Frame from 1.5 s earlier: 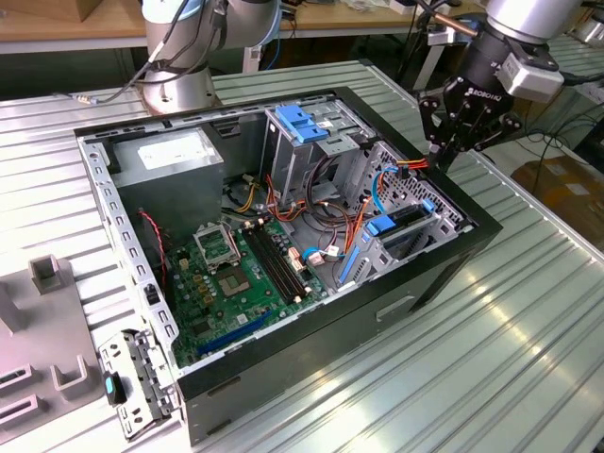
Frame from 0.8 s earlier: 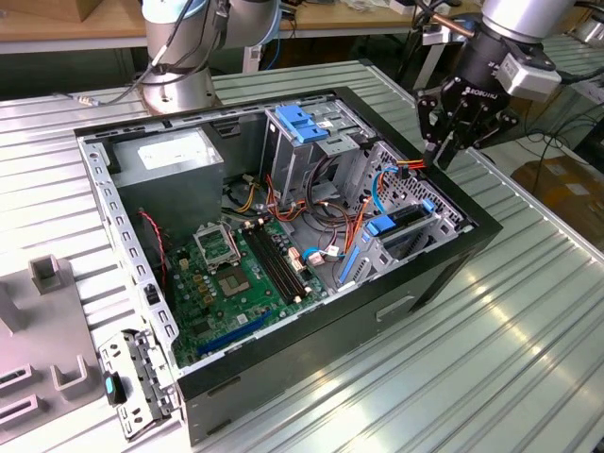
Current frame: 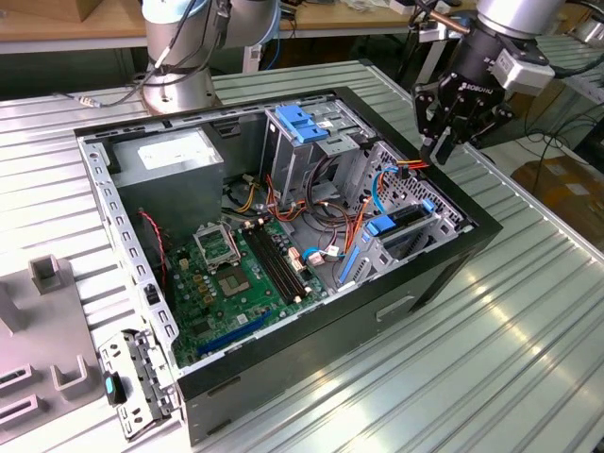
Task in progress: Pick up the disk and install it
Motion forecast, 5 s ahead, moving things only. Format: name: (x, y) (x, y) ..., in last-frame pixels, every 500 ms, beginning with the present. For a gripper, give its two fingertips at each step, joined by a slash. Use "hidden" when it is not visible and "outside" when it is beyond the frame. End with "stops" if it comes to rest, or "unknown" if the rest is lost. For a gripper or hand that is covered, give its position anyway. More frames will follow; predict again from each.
gripper: (425, 155)/(440, 157) (423, 159)/(438, 160) (423, 159)/(437, 160) (422, 160)/(436, 161) (422, 160)/(437, 161) (427, 159)/(432, 160) (429, 157)/(433, 158) (424, 159)/(429, 159) (423, 159)/(428, 160) (421, 160)/(426, 161) (416, 162)/(421, 162)

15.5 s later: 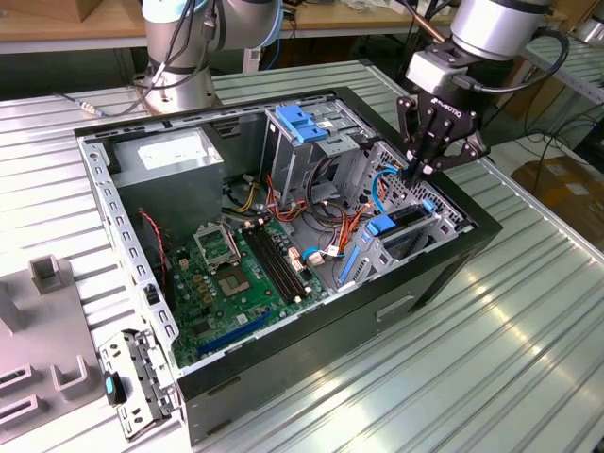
black SATA power connector: (409, 179) (410, 184) (412, 189) (412, 193) (412, 196) stops
gripper: (414, 177)/(417, 180) (415, 181)/(419, 185) (415, 185)/(419, 188) (416, 190)/(420, 193) (415, 191)/(419, 194) (414, 193)/(418, 196) stops

